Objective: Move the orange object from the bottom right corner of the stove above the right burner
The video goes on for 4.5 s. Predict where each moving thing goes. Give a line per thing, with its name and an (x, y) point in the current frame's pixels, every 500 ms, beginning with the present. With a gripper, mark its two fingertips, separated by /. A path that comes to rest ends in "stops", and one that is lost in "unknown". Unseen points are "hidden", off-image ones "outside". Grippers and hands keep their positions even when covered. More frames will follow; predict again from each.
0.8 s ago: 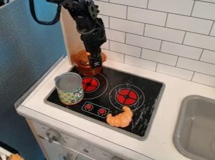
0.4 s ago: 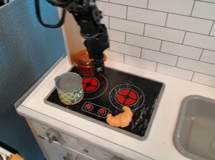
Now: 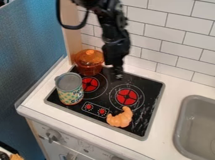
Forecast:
orange toy croissant: (120, 118) (120, 118) (120, 118) (120, 118) (121, 118) (122, 107) (131, 90) (139, 75) (145, 79) (148, 80)
black robot gripper: (118, 80)/(115, 73) (136, 102)/(126, 98) (132, 119)/(120, 106) (129, 132)/(114, 113) (128, 130)/(116, 115) (129, 118)/(119, 103) (134, 100)/(130, 88) (138, 85)/(140, 75) (143, 88)/(146, 78) (145, 92)/(148, 79)

